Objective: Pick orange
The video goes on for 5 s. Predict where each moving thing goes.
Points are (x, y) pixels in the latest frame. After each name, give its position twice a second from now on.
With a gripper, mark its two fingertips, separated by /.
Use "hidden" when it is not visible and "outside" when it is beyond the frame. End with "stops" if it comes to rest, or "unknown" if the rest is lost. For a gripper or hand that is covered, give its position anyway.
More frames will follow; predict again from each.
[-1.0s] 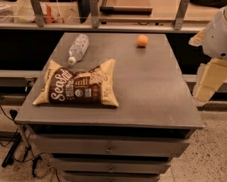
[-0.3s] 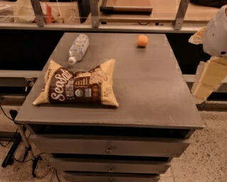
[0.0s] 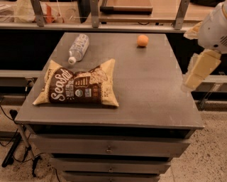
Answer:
robot gripper: (185, 89)/(185, 36) (169, 78)/(175, 34) (158, 73)/(170, 34) (151, 65)/(167, 31) (145, 57)/(163, 27) (138, 54)/(160, 26) (132, 50)/(155, 27) (131, 47)/(153, 27) (131, 46)/(151, 29) (134, 44)/(148, 33) (137, 42)/(145, 37)

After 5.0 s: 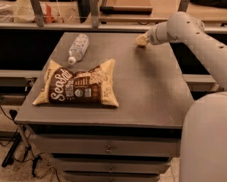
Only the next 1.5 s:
orange: (142, 41) (142, 40) (141, 36) (141, 32)
robot gripper: (137, 42)/(145, 37) (137, 42)/(145, 36) (137, 38)/(144, 31) (136, 34)/(144, 27)

